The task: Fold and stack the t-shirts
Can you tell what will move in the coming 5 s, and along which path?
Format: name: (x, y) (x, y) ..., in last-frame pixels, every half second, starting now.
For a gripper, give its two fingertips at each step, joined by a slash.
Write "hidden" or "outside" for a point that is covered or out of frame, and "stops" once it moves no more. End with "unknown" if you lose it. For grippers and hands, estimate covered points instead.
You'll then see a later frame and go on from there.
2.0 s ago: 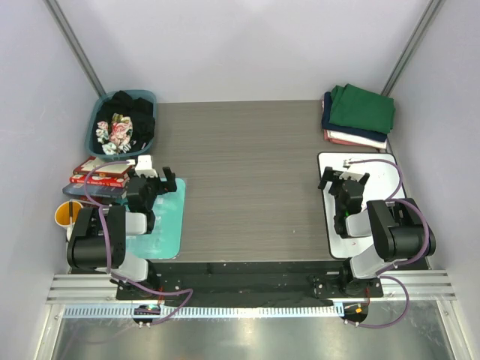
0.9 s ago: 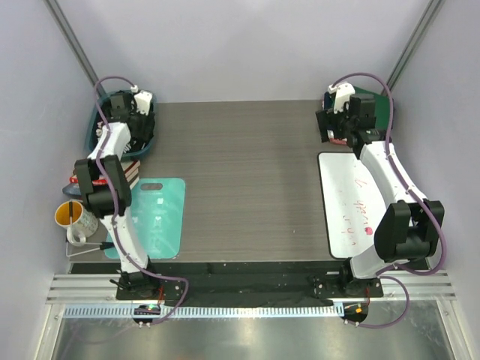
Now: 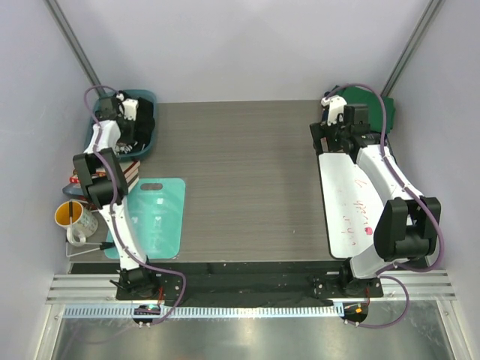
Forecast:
black t-shirt with floral print: (125, 124) (164, 139) (243, 183) (271, 199) (256, 194) (236, 188) (233, 188) (232, 189) (231, 189) (236, 179) (244, 173)
robot's left gripper: (131, 142)/(131, 142) (192, 90)/(192, 90) (232, 143)/(248, 159) (190, 155)/(209, 170) (178, 150)/(197, 163) (163, 151)/(184, 162) (166, 152)/(186, 162) (170, 158)/(189, 169) (171, 160)/(189, 172) (175, 162)/(187, 180) (187, 160)/(192, 183)
robot's right gripper: (315, 146)/(339, 138) (308, 145)/(332, 136) (315, 135)/(341, 125) (269, 210)/(283, 195) (276, 187)/(277, 187) (241, 180)/(241, 178) (235, 167)/(245, 144) (272, 243)/(269, 218) (260, 235)/(258, 225) (279, 211)/(279, 211) (300, 192)/(300, 192)

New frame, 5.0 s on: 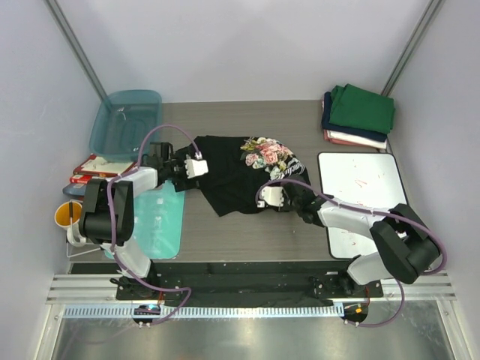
black t-shirt with floral print: (244, 173) (243, 172) (242, 170) (241, 169) (241, 169) (244, 169) (249, 167) (257, 167) (261, 166) (262, 166) (257, 164)
robot's left gripper: (187, 161)/(192, 183) (190, 162)/(190, 185) (185, 178)/(182, 199) (179, 172)/(178, 193) (174, 181)/(174, 181) (173, 167)/(173, 167) (173, 159)/(173, 159) (173, 159)/(173, 159) (173, 159)/(173, 159) (172, 157)/(172, 157) (163, 144)/(163, 144)
robot's right gripper: (299, 194)/(299, 194) (311, 178)/(311, 178) (313, 172)/(313, 172) (313, 172)/(313, 172) (313, 172)/(313, 172) (314, 159)/(314, 158) (295, 166)/(303, 151) (269, 220)/(269, 206) (257, 219)/(257, 206) (256, 208)/(256, 208) (300, 155)/(300, 155)

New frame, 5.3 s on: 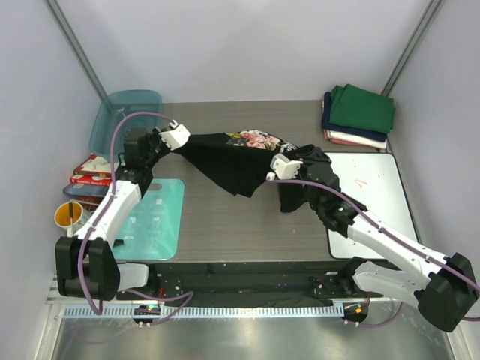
black t-shirt with floral print: (252, 164) (254, 165) (257, 167) (257, 167) (257, 167) (257, 167) (259, 166) (259, 156) (255, 164) (258, 189) (242, 114)
robot's left gripper: (157, 137)/(157, 137) (158, 148)/(158, 148) (159, 150)/(159, 150) (161, 151)/(161, 151) (162, 151)/(162, 151) (165, 151)/(165, 151) (167, 152)/(167, 152) (148, 118)/(148, 118) (136, 145)/(136, 145) (156, 143)/(156, 143) (125, 29)/(125, 29)
robot's right gripper: (315, 154)/(318, 148) (311, 177)/(319, 162) (321, 186)/(330, 177) (319, 193)/(324, 188) (321, 193)/(323, 191) (321, 189)/(324, 186) (328, 182)/(328, 182) (390, 108)/(390, 108) (391, 149)/(391, 149) (377, 115)/(377, 115) (361, 38)/(361, 38)

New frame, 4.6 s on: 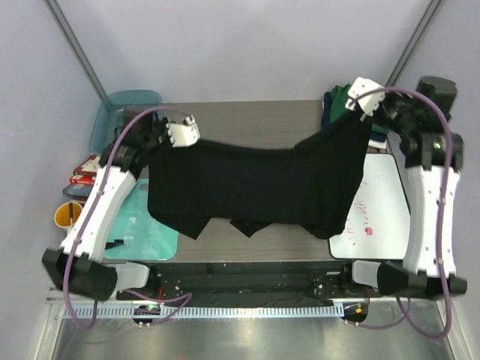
black t-shirt with floral print: (259, 182) (237, 93) (275, 123) (275, 144) (273, 164) (265, 180) (255, 194) (251, 136) (253, 91) (249, 149) (251, 156)
robot's left gripper: (156, 127)/(156, 127) (107, 18)/(107, 18) (130, 98)/(130, 98) (167, 193)/(167, 193) (161, 171)/(161, 171) (133, 132)/(133, 132) (143, 110)/(143, 110) (148, 59)/(148, 59) (91, 39)/(91, 39) (167, 184)/(167, 184) (168, 201)/(168, 201)
robot's right gripper: (372, 100)/(372, 100) (387, 9)/(387, 9) (374, 83)/(374, 83) (344, 211)/(344, 211) (353, 165)/(353, 165) (398, 132)/(398, 132) (389, 100)/(389, 100) (362, 69)/(362, 69) (456, 17)/(456, 17) (350, 193)/(350, 193) (350, 212)/(350, 212)

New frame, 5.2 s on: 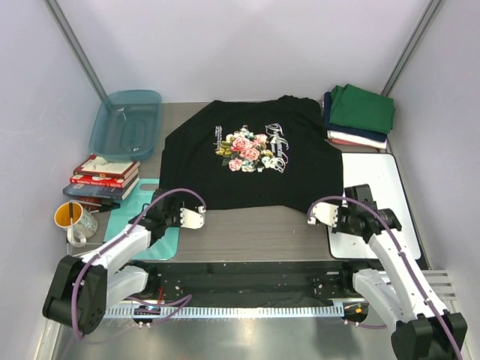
black t-shirt with floral print: (252, 158) (252, 168) (252, 167) (252, 163) (252, 162) (252, 160) (252, 157) stops
robot's left gripper: (167, 209)/(167, 209) (159, 223)/(159, 223) (157, 211)/(157, 211) (154, 188)/(154, 188) (157, 184)/(157, 184) (160, 182)/(160, 182) (162, 167)/(162, 167) stops
robot's right gripper: (351, 224)/(351, 224) (359, 235)/(359, 235) (351, 202)/(351, 202) (347, 181)/(347, 181) (343, 173)/(343, 173) (340, 158)/(340, 158) (338, 139)/(338, 139) (329, 138)/(329, 138) (324, 135)/(324, 135) (319, 126)/(319, 126) (317, 121)/(317, 121)

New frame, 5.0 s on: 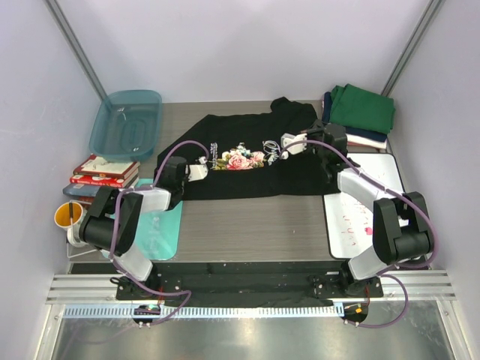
robot's left gripper: (163, 169)/(163, 169) (160, 163)/(163, 168) (151, 154)/(162, 172) (168, 157)/(179, 178) (173, 158)/(183, 179) (173, 157)/(180, 178) (171, 159)/(176, 181) stops
robot's right gripper: (317, 121)/(317, 121) (314, 116)/(315, 115) (320, 122)/(329, 100) (299, 156)/(310, 139) (279, 149)/(290, 135) (280, 157)/(286, 147) (284, 152)/(284, 152) (288, 161)/(288, 161) (290, 197)/(292, 191) (284, 170)/(287, 163) (285, 175)/(287, 169)

